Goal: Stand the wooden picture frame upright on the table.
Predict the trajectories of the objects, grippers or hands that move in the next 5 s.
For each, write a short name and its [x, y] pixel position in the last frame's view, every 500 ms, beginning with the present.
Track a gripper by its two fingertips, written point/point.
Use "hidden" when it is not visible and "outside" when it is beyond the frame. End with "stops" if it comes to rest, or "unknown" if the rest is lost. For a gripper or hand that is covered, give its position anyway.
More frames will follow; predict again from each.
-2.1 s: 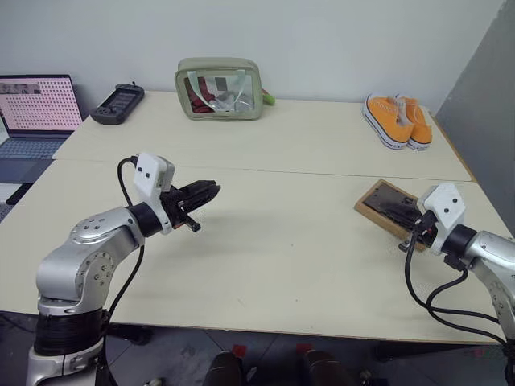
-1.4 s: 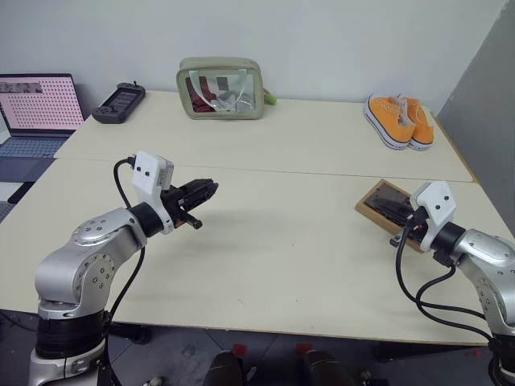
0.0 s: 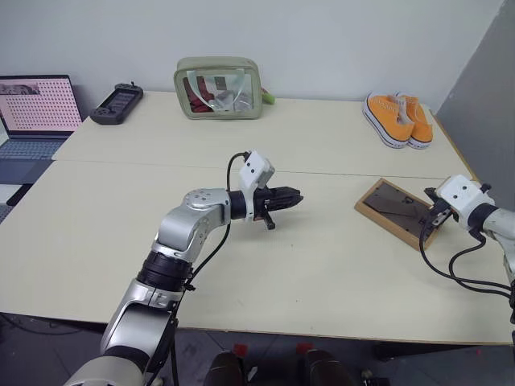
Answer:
wooden picture frame: [400, 214] [400, 214] [400, 214] [395, 213] [395, 213] [395, 213] [395, 213] [395, 213] [395, 213] [392, 213] [387, 213]
left gripper: [303, 198]/[300, 192] [303, 193]/[299, 187] [302, 185]/[299, 179] [303, 195]/[300, 190] [307, 200]/[304, 194] [304, 195]/[302, 189] [306, 191]/[303, 185] [306, 187]/[303, 182] [307, 185]/[303, 179] [308, 184]/[304, 178] [310, 183]/[307, 177]
right gripper: [424, 192]/[427, 189] [427, 203]/[430, 200] [426, 208]/[428, 205] [409, 211]/[411, 208] [428, 195]/[429, 192] [419, 209]/[420, 206] [417, 206]/[418, 203] [418, 199]/[419, 196] [416, 197]/[417, 194] [412, 201]/[413, 198] [408, 199]/[408, 196]

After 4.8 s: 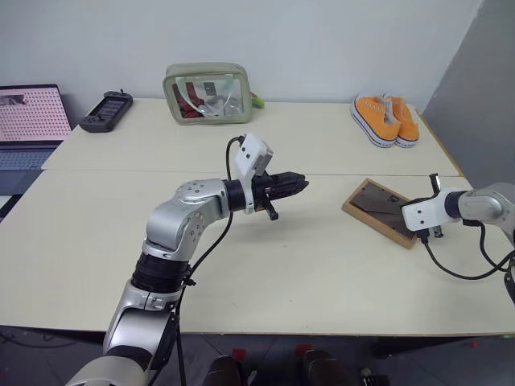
wooden picture frame: [387, 213] [387, 213] [367, 219] [346, 225] [326, 228] [319, 230] [314, 232] [305, 235] stops
left gripper: [309, 183]/[305, 177] [312, 183]/[309, 177] [303, 187]/[300, 182] [294, 192]/[291, 187] [281, 222]/[278, 218] [286, 232]/[284, 229] [284, 228]/[281, 225] [277, 227]/[274, 224] [277, 234]/[273, 231] [272, 240]/[268, 238] [273, 248]/[269, 248]
right gripper: [401, 208]/[401, 205] [418, 185]/[419, 182] [398, 204]/[398, 201] [377, 223]/[378, 221] [354, 230]/[355, 228] [352, 224]/[353, 222] [337, 217]/[338, 215] [325, 221]/[326, 218] [330, 231]/[332, 229] [338, 241]/[339, 239] [349, 243]/[351, 240]

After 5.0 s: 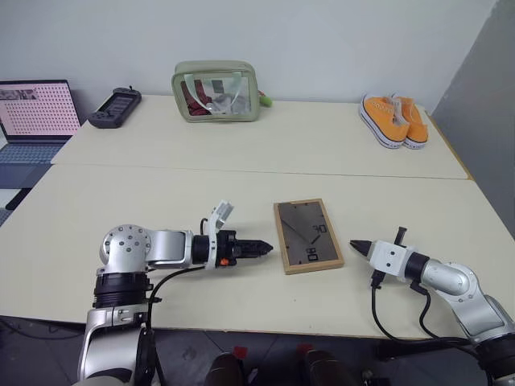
wooden picture frame: [307, 236] [307, 236] [309, 236] [300, 236] [291, 233] [294, 232] [298, 231] [274, 182] [273, 139] [293, 138] [296, 136]
left gripper: [273, 248]/[269, 248] [280, 245]/[274, 248] [286, 240]/[268, 254] [291, 241]/[271, 256] [291, 240]/[272, 255] [287, 244]/[279, 249] [287, 243]/[280, 247] [264, 203]/[258, 205] [258, 172]/[251, 169] [270, 175]/[262, 169] [273, 172]/[266, 166]
right gripper: [349, 243]/[351, 240] [348, 245]/[349, 243] [344, 246]/[345, 244] [327, 246]/[328, 244] [319, 241]/[320, 239] [320, 244]/[322, 241] [323, 245]/[324, 242] [347, 219]/[349, 217] [340, 162]/[347, 157] [299, 136]/[313, 129] [297, 138]/[312, 129]

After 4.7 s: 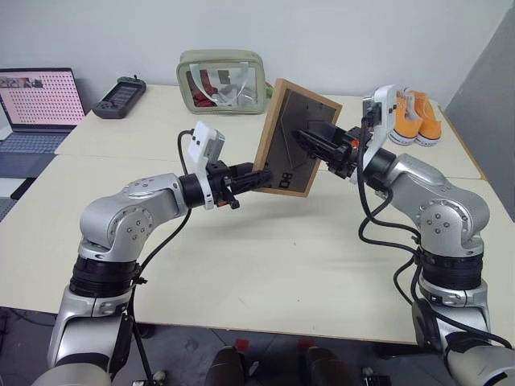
wooden picture frame: [296, 138] [296, 135] [296, 138] [296, 165] [297, 188] [299, 191] [301, 186] [303, 182] [301, 182] [299, 184] [288, 138]
left gripper: [273, 175]/[265, 169] [274, 169]/[266, 164] [274, 168]/[267, 166] [274, 190]/[268, 189] [275, 207]/[269, 209] [278, 210]/[272, 211] [280, 204]/[274, 206] [281, 199]/[275, 202] [278, 194]/[270, 198] [273, 190]/[261, 195] [241, 191]/[217, 181]
right gripper: [291, 132]/[306, 124] [301, 141]/[316, 132] [312, 153]/[326, 141] [327, 175]/[335, 157] [337, 190]/[341, 166] [330, 178]/[333, 156] [328, 166]/[328, 158] [329, 163]/[329, 154] [328, 166]/[328, 155] [326, 173]/[325, 161] [289, 180]/[298, 169]

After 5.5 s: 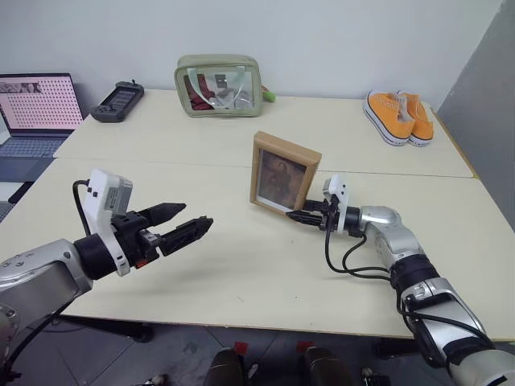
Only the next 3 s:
wooden picture frame: [283, 175] [288, 180] [291, 181] [293, 182] [296, 182] stops
left gripper: [213, 220]/[186, 205] [218, 218]/[191, 202] [224, 219]/[198, 201] [229, 220]/[205, 200] [229, 225]/[206, 204] [235, 221]/[211, 199] [240, 216]/[216, 195]
right gripper: [285, 213]/[294, 203] [288, 217]/[296, 210] [289, 218]/[297, 210] [291, 218]/[298, 211] [289, 223]/[300, 210] [309, 220]/[321, 201] [330, 216]/[342, 193]

